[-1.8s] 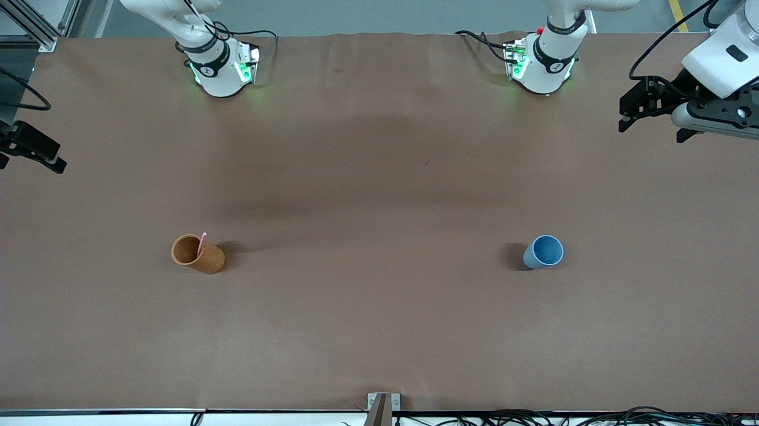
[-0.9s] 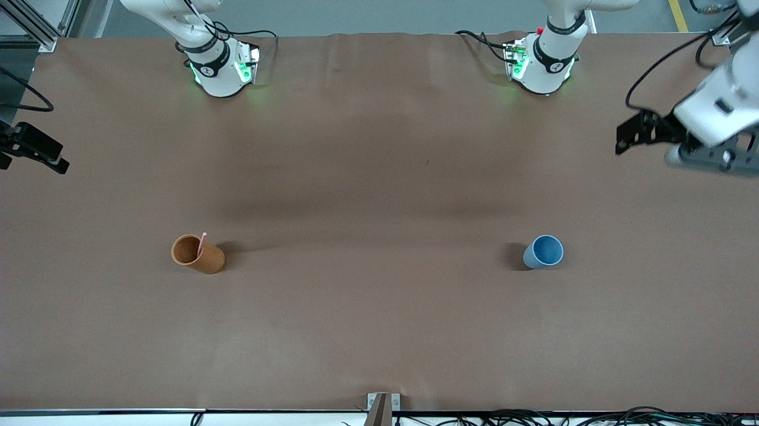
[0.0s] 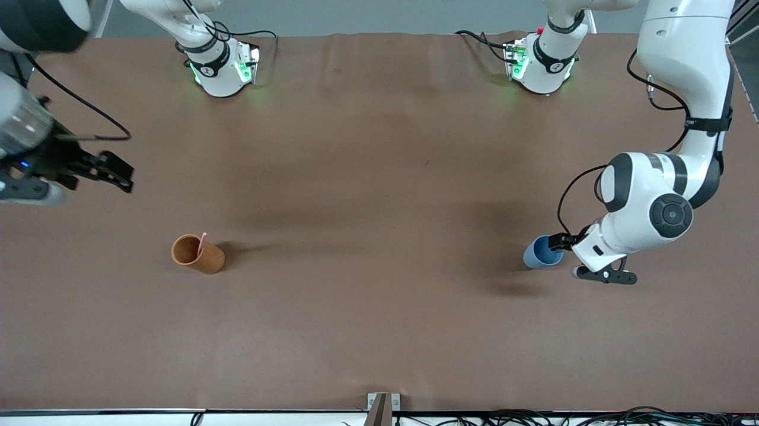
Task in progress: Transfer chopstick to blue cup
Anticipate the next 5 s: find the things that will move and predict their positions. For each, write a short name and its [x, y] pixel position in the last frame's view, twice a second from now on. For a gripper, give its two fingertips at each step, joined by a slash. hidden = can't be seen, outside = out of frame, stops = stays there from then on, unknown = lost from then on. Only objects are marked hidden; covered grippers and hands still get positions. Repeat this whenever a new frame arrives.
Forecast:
pink chopstick: [200, 247] hidden hidden hidden hidden hidden hidden [180, 247] [133, 207] [96, 175] [181, 187]
blue cup: [543, 252] [541, 254] [539, 255] [487, 240] [414, 228] [387, 232] stops
robot's left gripper: [550, 250]/[583, 254] [541, 254]/[565, 257] [550, 258]/[551, 259] [505, 245]/[507, 245] [407, 218]/[409, 217] [397, 228]/[398, 228] [394, 232]/[403, 230] [419, 239]/[454, 230] [523, 210]/[568, 210] [611, 151]/[663, 163] [607, 150]/[658, 161]
robot's right gripper: [75, 184]/[126, 187] [145, 220]/[189, 225] [173, 221]/[213, 224] [182, 225]/[217, 228] [190, 230]/[214, 232] [194, 235]/[204, 235] [193, 238]/[197, 238] [166, 225]/[171, 226] [106, 184]/[111, 185] [51, 145]/[56, 146] [118, 154]/[123, 154]

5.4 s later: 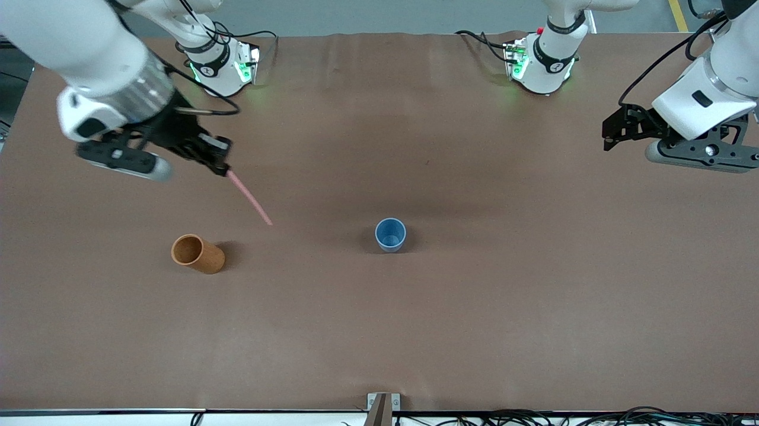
pink chopstick: [249, 198] [342, 208] [375, 207] [384, 214] [385, 217] [390, 219] stops
robot's left gripper: [606, 152]/[657, 160] [606, 152]/[656, 161] [608, 156]/[658, 164] [608, 157]/[658, 165] [608, 158]/[658, 166] [609, 166]/[659, 173] [611, 166]/[661, 174] [615, 168]/[666, 175] stops
robot's right gripper: [222, 171]/[226, 172] [329, 182]/[333, 183] [365, 184]/[369, 185] [375, 189]/[379, 190] [381, 193]/[384, 194] [384, 199]/[392, 200] [364, 206]/[393, 211] [305, 202]/[349, 208] [162, 184]/[212, 190] [43, 150]/[98, 155] [24, 134]/[78, 139]

